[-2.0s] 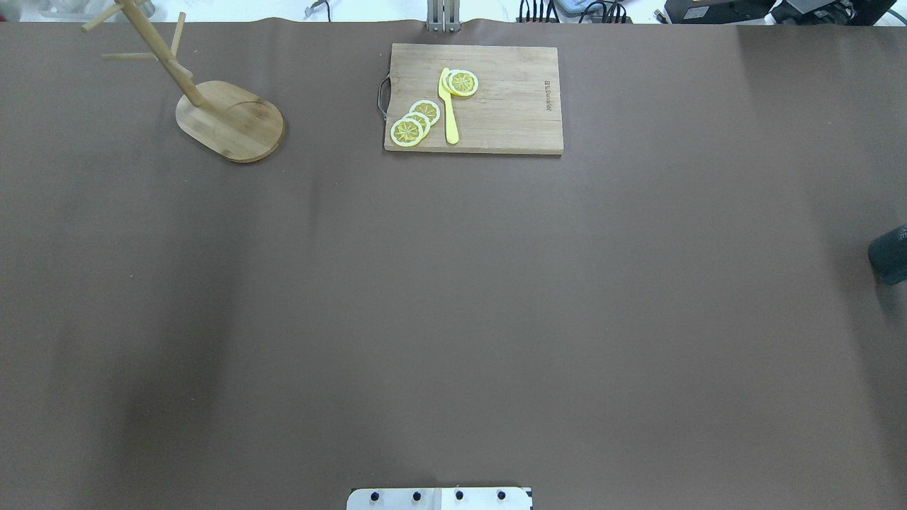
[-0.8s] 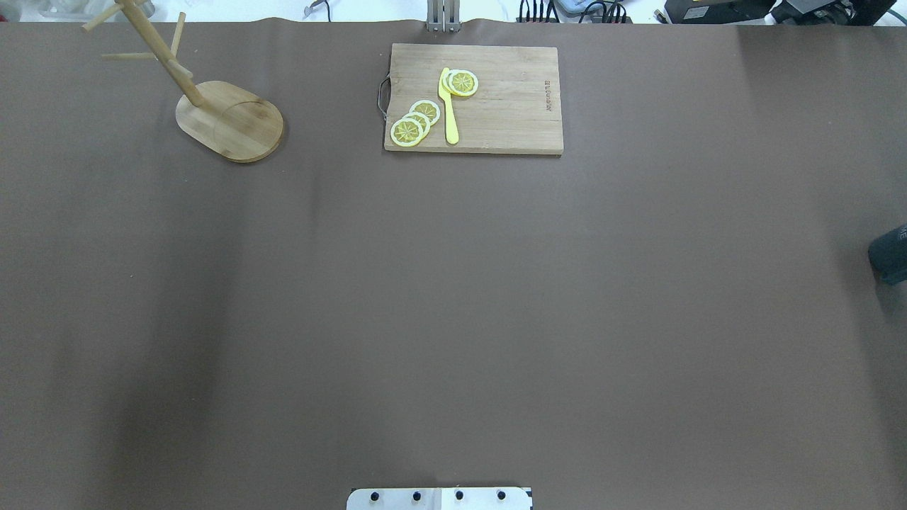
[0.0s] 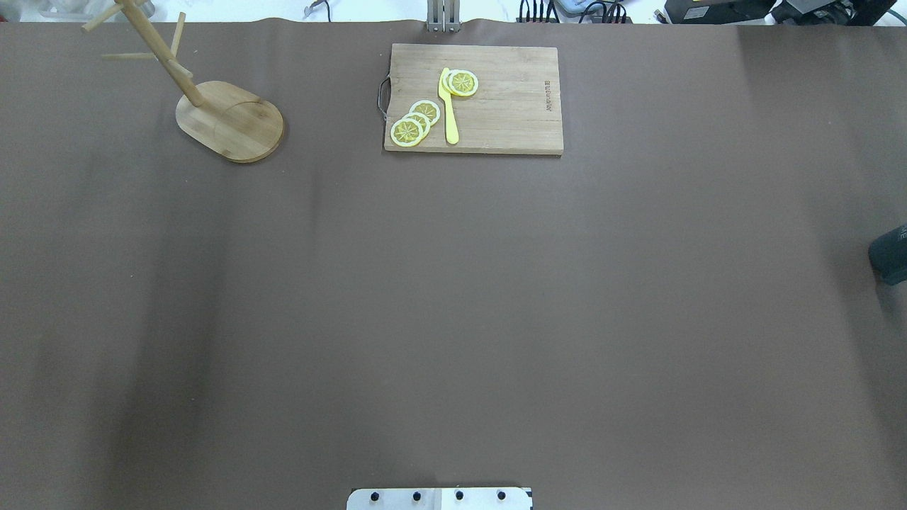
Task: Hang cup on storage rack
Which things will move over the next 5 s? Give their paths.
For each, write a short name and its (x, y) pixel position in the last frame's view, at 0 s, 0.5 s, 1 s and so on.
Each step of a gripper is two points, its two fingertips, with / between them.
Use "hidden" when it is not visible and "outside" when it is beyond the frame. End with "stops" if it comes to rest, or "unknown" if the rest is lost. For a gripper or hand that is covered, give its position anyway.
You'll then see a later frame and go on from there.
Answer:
blue mug with yellow interior: (900, 252) (900, 252) (900, 252) (900, 252) (900, 252) (881, 220) (758, 213) (590, 242) (479, 279) (436, 299) (436, 309)
robot's right gripper: outside outside outside outside outside outside (805, 193)/(808, 192) (615, 233)/(617, 232) (501, 280)/(504, 280) (460, 301)/(463, 300) (461, 315)/(463, 314)

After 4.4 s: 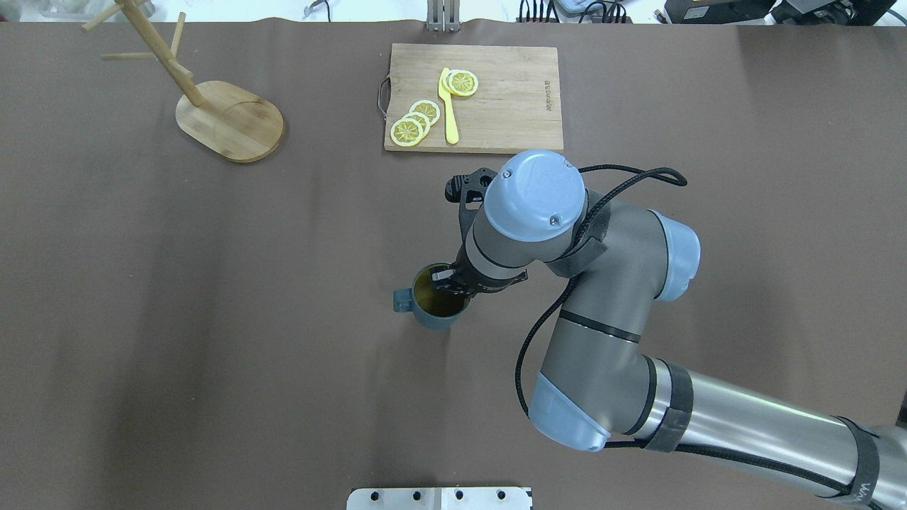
blue mug with yellow interior: (437, 296) (436, 306) (436, 316) (435, 324) stops
robot's left gripper: outside outside outside outside (11, 170)/(25, 206) (167, 184)/(172, 231) (296, 248)/(304, 302) (354, 298)/(369, 354) (381, 306)/(396, 357) (385, 309)/(399, 356) (393, 310)/(407, 355)
robot's right gripper: (466, 295)/(469, 294) (457, 313)/(460, 313) (454, 316)/(469, 309) (465, 286)/(515, 264) (581, 227)/(637, 204) (660, 206)/(714, 180) (699, 188)/(752, 160) (714, 180)/(767, 151) (720, 179)/(774, 151) (724, 177)/(778, 151) (728, 181)/(782, 154)

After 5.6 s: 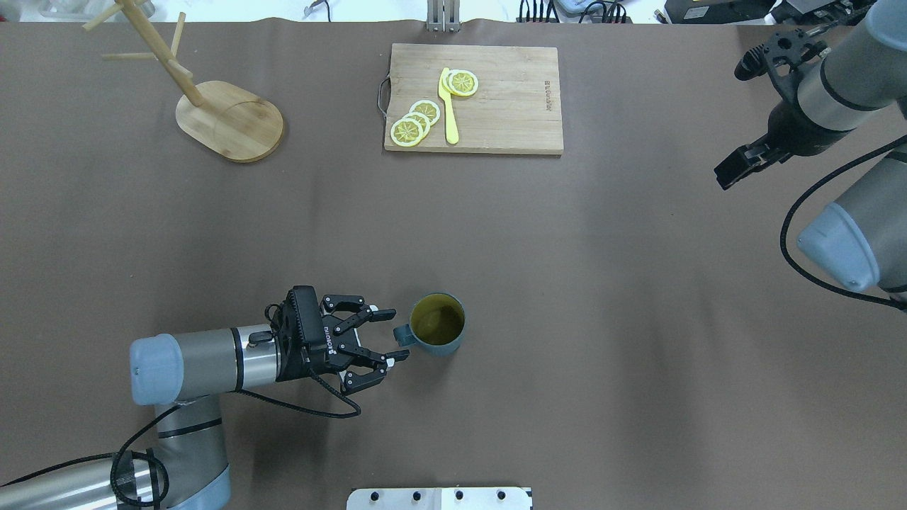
blue mug with yellow interior: (435, 324) (435, 324) (434, 313) (427, 289) (389, 215) (361, 157) (323, 105) (285, 65) hidden hidden hidden
robot's left gripper: (395, 316)/(407, 354) (399, 324)/(409, 355) (405, 335)/(408, 347) (397, 307)/(401, 318) (355, 230)/(361, 236) (329, 179)/(332, 178) (293, 123)/(293, 116) (231, 66)/(228, 54) (198, 3)/outside outside outside
robot's right gripper: (729, 182)/(783, 156) (729, 183)/(783, 157) (729, 184)/(783, 158) (729, 183)/(783, 157) (730, 182)/(784, 156) (738, 185)/(793, 159) (744, 187)/(799, 160) (766, 182)/(822, 158) (770, 181)/(827, 157) stops

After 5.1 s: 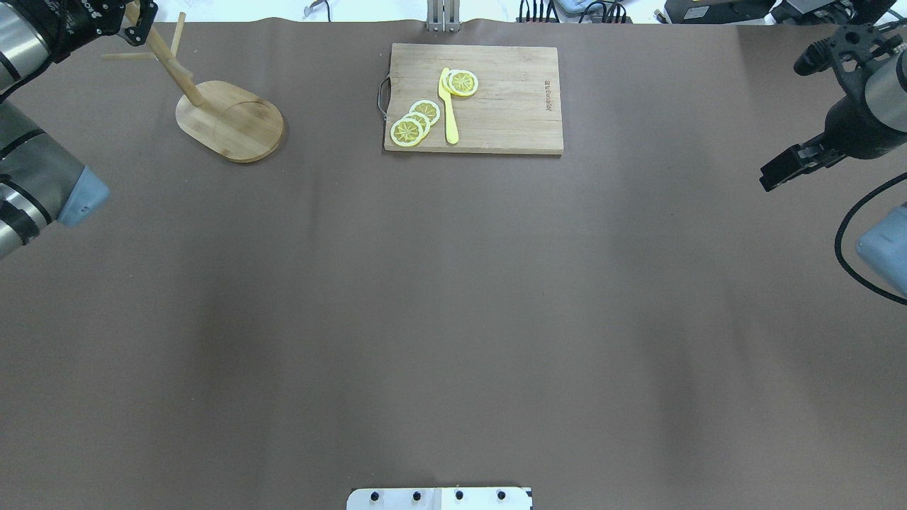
robot's left gripper: outside outside (148, 11)/outside (144, 18)/(134, 5) (147, 25)/(131, 1) (153, 47)/outside (124, 65)/outside (51, 62)/(54, 32) outside outside outside
robot's right gripper: (773, 183)/(831, 159) (775, 184)/(833, 161) (775, 183)/(833, 160) (776, 185)/(834, 161) (776, 186)/(834, 162) (778, 187)/(836, 163) (801, 181)/(862, 159) (861, 165)/outside outside outside outside

